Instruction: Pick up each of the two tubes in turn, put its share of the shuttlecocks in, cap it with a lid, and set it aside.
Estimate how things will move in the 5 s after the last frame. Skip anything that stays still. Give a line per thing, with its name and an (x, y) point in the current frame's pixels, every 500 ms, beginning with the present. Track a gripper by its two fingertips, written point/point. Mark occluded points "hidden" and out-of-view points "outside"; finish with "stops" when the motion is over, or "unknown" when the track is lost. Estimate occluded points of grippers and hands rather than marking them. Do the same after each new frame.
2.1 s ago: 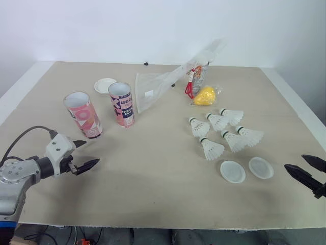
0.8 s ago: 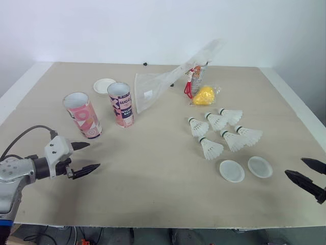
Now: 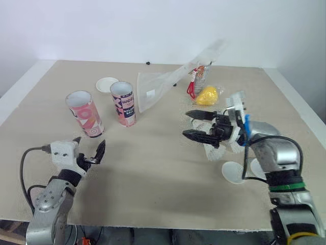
pink tube with ring pattern: (86, 114) (84, 114) (84, 114) (82, 114) (82, 112) (81, 113) (77, 115) (102, 125) (136, 137) (156, 139) (165, 140)
left gripper: (80, 137)/(104, 139) (71, 134)/(96, 134) (75, 126)/(99, 127) (77, 122)/(100, 124) (81, 119)/(102, 123) (81, 120)/(101, 125) (77, 123)/(96, 127) (98, 131)/(111, 140) (128, 140)/(133, 156) (145, 141)/(146, 159) (152, 142)/(153, 160)
right gripper: (185, 113)/(182, 133) (172, 119)/(171, 140) (168, 115)/(165, 136) (167, 113)/(163, 134) (166, 113)/(163, 133) (167, 112)/(163, 134) (168, 113)/(165, 134) (187, 123)/(178, 142) (213, 137)/(196, 152) (219, 149)/(199, 159) (215, 151)/(193, 155)

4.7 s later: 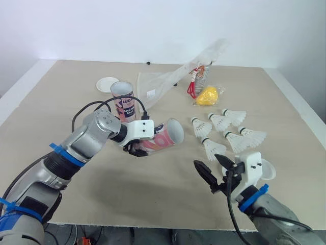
pink tube with ring pattern: (160, 136) (169, 142) (169, 142) (168, 141) (168, 139) (169, 138) (170, 137) (170, 137) (165, 134) (162, 133) (161, 133)
white shuttlecock: (213, 149) (213, 149) (213, 149) (213, 148) (217, 141) (217, 124) (201, 116) (183, 127) (174, 128) (171, 128) (170, 128)
left gripper: (148, 138)/(149, 155) (155, 145)/(156, 164) (155, 145)/(156, 163) (155, 144)/(157, 163) (155, 144)/(157, 162) (156, 142)/(158, 160) (157, 141)/(159, 159) (157, 141)/(159, 159) (153, 138)/(155, 157) (151, 137)/(152, 156) (149, 137)/(151, 156)
right gripper: (214, 154)/(194, 161) (215, 148)/(193, 151) (216, 146)/(196, 149) (215, 145)/(200, 147) (214, 143)/(209, 144) (215, 130)/(211, 132) (202, 124)/(200, 127) (192, 117)/(191, 137) (215, 121)/(198, 134) (207, 126)/(185, 133) (202, 126)/(181, 131)

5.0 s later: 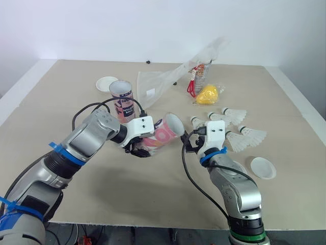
pink tube with ring pattern: (161, 133) (161, 133) (161, 133) (162, 133) (163, 132) (165, 134) (166, 135) (168, 138) (172, 141) stops
white shuttlecock: (200, 127) (200, 126) (199, 125) (202, 104) (195, 108) (186, 119) (178, 128) (177, 134) (181, 137) stops
left gripper: (149, 137)/(151, 156) (149, 137)/(151, 156) (149, 137)/(151, 156) (150, 137)/(153, 155) (152, 136)/(154, 154) (153, 138)/(155, 155) (154, 139)/(155, 157) (155, 139)/(156, 156) (158, 142)/(159, 159) stops
right gripper: (202, 126)/(181, 131) (199, 124)/(185, 128) (197, 123)/(190, 125) (199, 105)/(195, 107) (195, 115)/(192, 118) (187, 120)/(185, 129) (182, 116)/(181, 139) (250, 128)/(230, 139) (253, 150)/(232, 154) (248, 143)/(226, 146) (243, 135)/(220, 137)

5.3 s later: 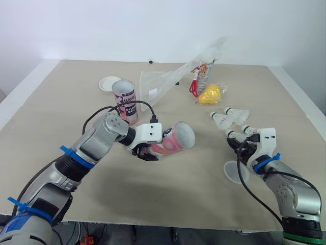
pink tube with ring pattern: (170, 141) (170, 141) (169, 140) (169, 138) (169, 138) (169, 138) (170, 139) (171, 139) (173, 139) (175, 138) (176, 137)
white shuttlecock: (239, 139) (244, 126) (228, 120) (200, 122) (192, 123) (179, 132) hidden hidden hidden hidden (181, 129)
left gripper: (157, 142)/(158, 160) (157, 142)/(158, 160) (156, 142)/(158, 160) (156, 141)/(158, 159) (156, 141)/(158, 159) (157, 141)/(158, 159) (157, 142)/(159, 159) (158, 142)/(159, 159) (162, 142)/(163, 159) (166, 143)/(168, 160) (172, 144)/(174, 160)
right gripper: (236, 137)/(227, 138) (237, 128)/(232, 129) (223, 126)/(219, 128) (200, 131)/(197, 134) (194, 123)/(192, 133) (194, 105)/(195, 137) (184, 119)/(185, 138) (174, 134)/(175, 140) (183, 130)/(183, 133) (196, 122)/(196, 125) (210, 120)/(209, 123)

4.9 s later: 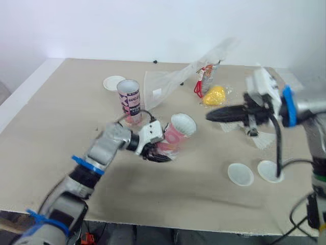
pink tube with ring pattern: (176, 137) (177, 140) (180, 143) (181, 145) (182, 148) stops
white shuttlecock: (181, 128) (178, 132) (181, 135) (182, 138) (183, 140) (183, 140) (183, 140) (184, 140) (184, 140) (184, 140) hidden
translucent white plastic lid: (240, 175) (240, 173) (240, 173) (240, 173) (240, 172) (240, 172) (235, 160) (214, 137) (190, 134) (187, 135) (186, 137)
left gripper: (170, 143)/(172, 160) (179, 148)/(182, 162) (181, 149)/(184, 163) (182, 152)/(185, 167) (182, 155)/(185, 170) stops
right gripper: (207, 115)/(206, 118) (225, 141)/(224, 143) (237, 148)/(236, 154) (239, 148)/(235, 169) (235, 153)/(233, 168) (235, 159)/(234, 166) (230, 147)/(228, 150) (206, 122)/(206, 126) (179, 120)/(180, 124) (176, 123)/(178, 127) (175, 123)/(178, 131)

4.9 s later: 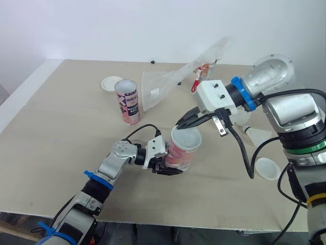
left gripper: (181, 156)/(183, 171) (181, 156)/(183, 171) (181, 156)/(183, 171) (181, 155)/(183, 171) (180, 155)/(183, 171) (180, 155)/(182, 171) (181, 155)/(183, 171) (181, 156)/(183, 171) (182, 155)/(184, 173) (181, 152)/(182, 175) (177, 150)/(179, 175)
right gripper: (175, 125)/(177, 129) (172, 114)/(184, 140) (182, 111)/(185, 128) (181, 119)/(182, 131) (177, 131)/(178, 137) (174, 134)/(175, 138) (181, 129)/(181, 132) (199, 116)/(199, 119) (213, 115)/(211, 120) (206, 150)/(200, 168) (195, 155)/(191, 177)

